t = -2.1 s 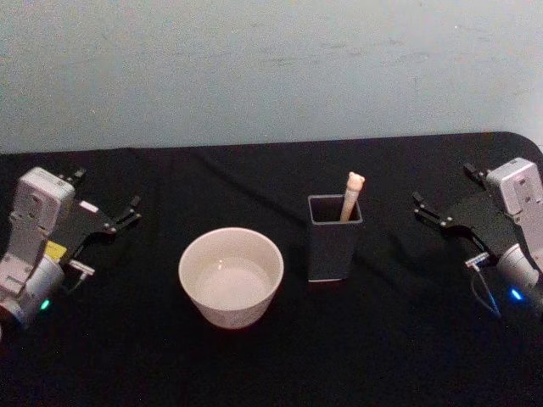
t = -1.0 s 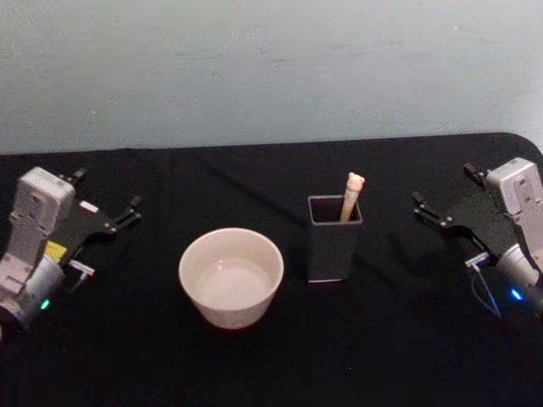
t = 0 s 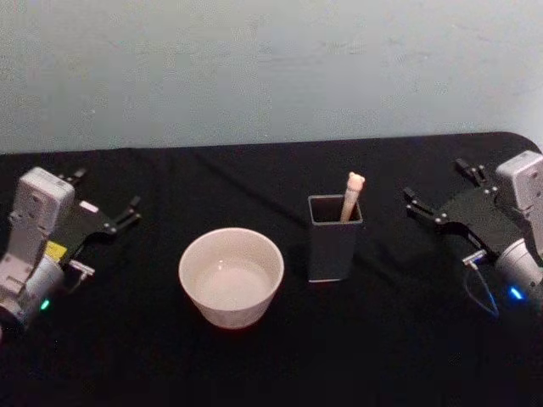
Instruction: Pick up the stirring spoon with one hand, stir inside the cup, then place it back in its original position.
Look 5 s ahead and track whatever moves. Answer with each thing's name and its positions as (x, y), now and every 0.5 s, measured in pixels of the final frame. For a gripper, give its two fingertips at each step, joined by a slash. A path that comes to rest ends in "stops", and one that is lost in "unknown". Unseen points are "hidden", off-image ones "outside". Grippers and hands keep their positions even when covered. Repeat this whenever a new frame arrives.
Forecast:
metal spoon with beige bear handle: (344, 218) (344, 218) (344, 218) (344, 218) (344, 218) (344, 218) (345, 217) (344, 201) (356, 148) (313, 158) (265, 197)
robot's right gripper: (411, 192)/(459, 165) (375, 205)/(416, 177) (344, 202)/(380, 175) (329, 198)/(364, 171) (330, 196)/(362, 172) (338, 190)/(355, 177) (344, 187)/(352, 181) (343, 168)/(352, 161) (366, 108)/(376, 100) (318, 116)/(328, 107) (262, 162)/(271, 152)

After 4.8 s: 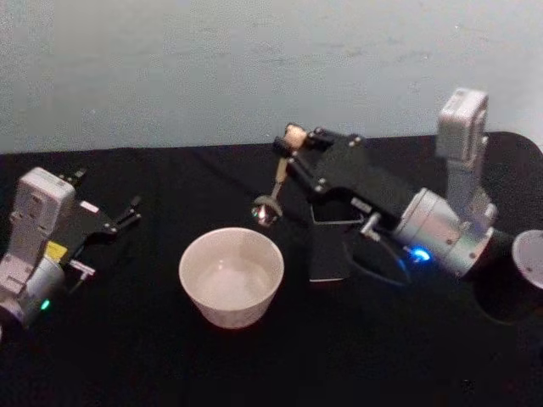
metal spoon with beige bear handle: (278, 180) (244, 224) (239, 231) (239, 236) (250, 250) (236, 267) (229, 244) (245, 238) (254, 249) (237, 262) (229, 250)
robot's right gripper: (283, 140)/(292, 130) (240, 191)/(248, 181) (227, 208)/(234, 198) (230, 209)/(238, 199) (247, 224)/(254, 214) (223, 247)/(229, 236) (221, 209)/(229, 199) (236, 204)/(244, 194) (252, 219)/(259, 209) (228, 243)/(234, 231) (216, 213)/(224, 203)

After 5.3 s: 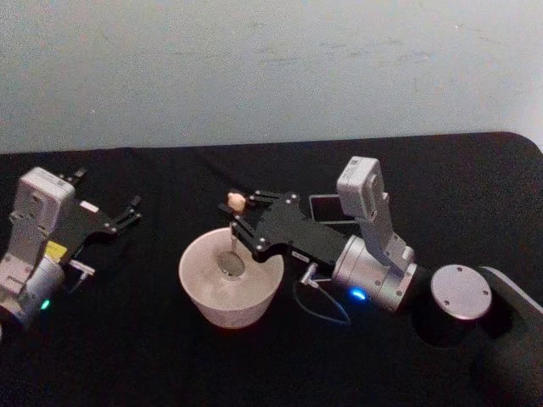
metal spoon with beige bear handle: (233, 237) (245, 235) (245, 254) (234, 265) (226, 249) (238, 235) (241, 235) (234, 237) (228, 239) (227, 238) (235, 232)
robot's right gripper: (226, 207)/(233, 197) (236, 204)/(244, 194) (249, 220)/(257, 210) (221, 244)/(228, 233) (215, 213)/(223, 203) (229, 205)/(236, 195) (247, 206)/(254, 197) (240, 241)/(247, 230) (212, 232)/(219, 222) (224, 203)/(232, 194) (231, 204)/(240, 195)

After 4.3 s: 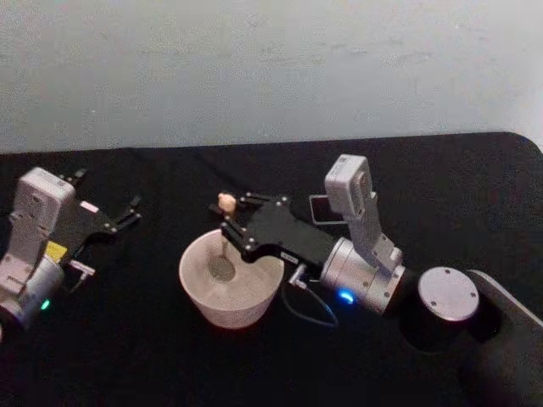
metal spoon with beige bear handle: (224, 240) (232, 234) (239, 228) (258, 192) (304, 153) (346, 149) (345, 169) (340, 188) (340, 201) (342, 212) (343, 221)
robot's right gripper: (216, 207)/(224, 198) (231, 205)/(239, 196) (233, 200)/(241, 191) (251, 156)/(260, 146) (310, 111)/(320, 101) (353, 114)/(362, 104) (344, 136)/(353, 127) (337, 156)/(346, 149) (339, 172)/(348, 166) (339, 187)/(348, 182) (341, 193)/(350, 188)

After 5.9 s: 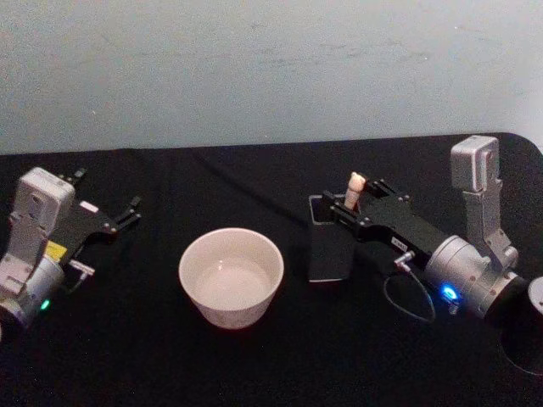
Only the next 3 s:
robot's right gripper: (328, 197)/(359, 180) (327, 187)/(370, 164) (389, 138)/(440, 123) (378, 203)/(423, 185) stops

